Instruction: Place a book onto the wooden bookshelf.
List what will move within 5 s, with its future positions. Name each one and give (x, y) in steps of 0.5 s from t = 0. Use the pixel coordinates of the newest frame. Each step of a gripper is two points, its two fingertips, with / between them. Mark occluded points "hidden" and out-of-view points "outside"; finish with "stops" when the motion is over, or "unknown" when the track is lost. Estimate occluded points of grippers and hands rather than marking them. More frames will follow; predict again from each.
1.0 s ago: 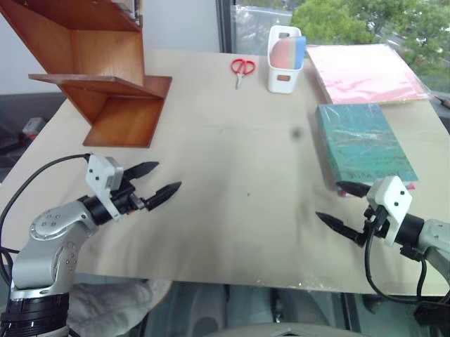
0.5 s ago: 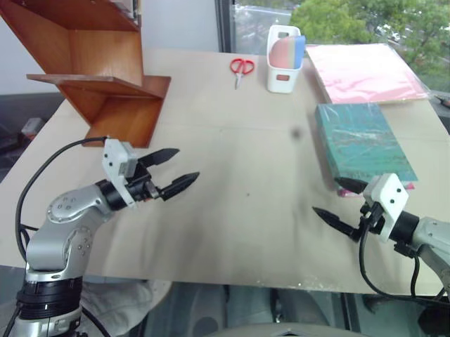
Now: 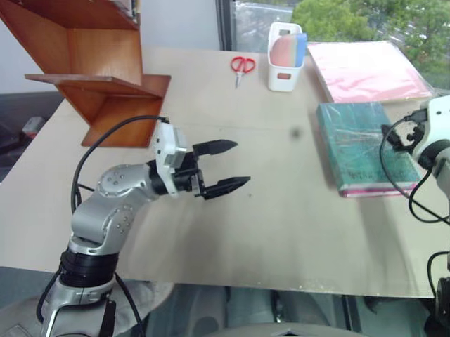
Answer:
teal book: (361, 144) (361, 144) (355, 143) (338, 141) (318, 139) (266, 151) (269, 151) (265, 157) (261, 164) (257, 171) (260, 171)
pink book: (364, 153) (364, 153) (357, 153) (340, 151) (321, 147) (271, 161) (274, 161) (274, 161) stops
left gripper: (238, 144)/(251, 178) (242, 148)/(256, 181) (240, 148)/(253, 185) (238, 146)/(250, 184) (233, 146)/(247, 183) (210, 152)/(228, 185) (208, 157)/(226, 189) (204, 161)/(222, 191) (196, 165)/(215, 193) (188, 170)/(207, 195) (197, 178)/(211, 194)
right gripper: (397, 119)/(382, 126) (418, 118)/(412, 121) (387, 144)/(387, 148) (365, 146)/(365, 150) (343, 143)/(343, 146) (299, 146)/(299, 150) (329, 135)/(329, 138) (305, 138)/(305, 141) (284, 149)/(284, 152) (263, 161)/(264, 164) (288, 174)/(284, 197)

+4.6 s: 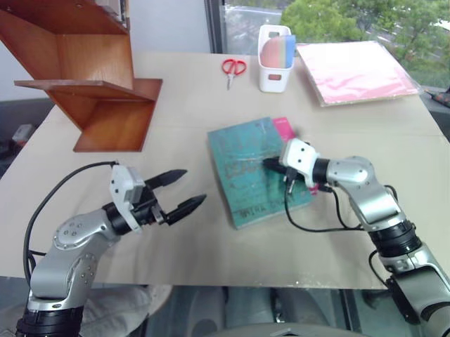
teal book: (257, 171) (260, 171) (263, 171) (266, 171) (267, 171) (263, 146) (253, 48) (167, 37) (102, 51) (79, 74) (79, 71)
pink book: (275, 161) (278, 161) (281, 161) (284, 162) (286, 162) (283, 162) (283, 162) (283, 162) (278, 162) (272, 160) (273, 160)
left gripper: (187, 171)/(207, 195) (199, 180)/(213, 193) (213, 185)/(220, 190) (232, 174)/(232, 184) (246, 166)/(240, 178) (239, 152)/(233, 157) (225, 75)/(216, 66) (156, 45)/(152, 34) (103, 56)/(101, 42) (86, 85)/(86, 63) (106, 84)/(97, 42)
right gripper: (263, 161)/(264, 164) (295, 178)/(289, 206) (320, 189)/(308, 237) (320, 182)/(304, 228) (319, 174)/(299, 218) (310, 164)/(292, 208) (307, 144)/(289, 184) (298, 126)/(281, 165) (282, 98)/(264, 139) (264, 75)/(246, 117) (267, 77)/(248, 117)

